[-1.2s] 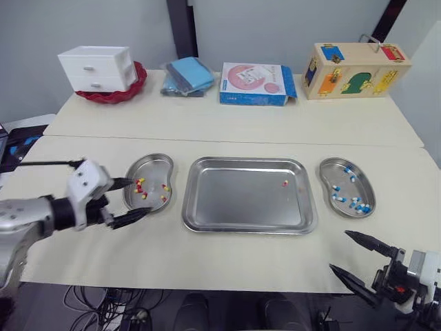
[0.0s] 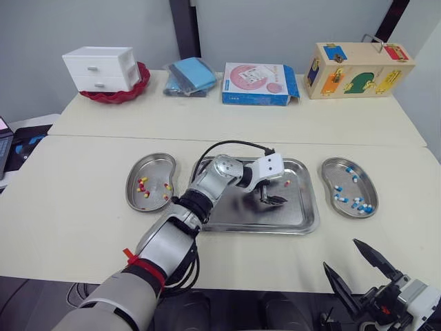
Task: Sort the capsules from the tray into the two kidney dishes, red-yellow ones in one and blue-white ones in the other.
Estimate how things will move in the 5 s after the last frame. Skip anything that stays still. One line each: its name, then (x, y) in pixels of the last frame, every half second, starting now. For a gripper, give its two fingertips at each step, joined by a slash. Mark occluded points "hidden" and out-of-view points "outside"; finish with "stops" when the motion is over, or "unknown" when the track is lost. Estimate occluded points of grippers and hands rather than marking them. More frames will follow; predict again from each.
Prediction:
red-yellow capsule: (287, 183) (287, 183) (287, 183) hidden hidden hidden (148, 178) (148, 178) (147, 179) (149, 175) (150, 173)
left gripper: (288, 201)/(278, 177) (291, 197)/(281, 177) (293, 193)/(283, 179) (290, 190)/(286, 182) (259, 186)/(257, 182) (209, 182)/(206, 179) (158, 178)/(156, 176) (149, 178)/(146, 176) (155, 180)/(142, 174) (161, 179)/(138, 168) (166, 177)/(140, 166)
right gripper: (323, 261)/(354, 239) (321, 262)/(354, 241) (321, 262)/(354, 242) (321, 261)/(354, 240) (316, 261)/(345, 236) (308, 261)/(329, 230) (301, 261)/(313, 224) (300, 262)/(310, 223) (299, 261)/(311, 223) (299, 258)/(312, 221) (300, 257)/(313, 220)

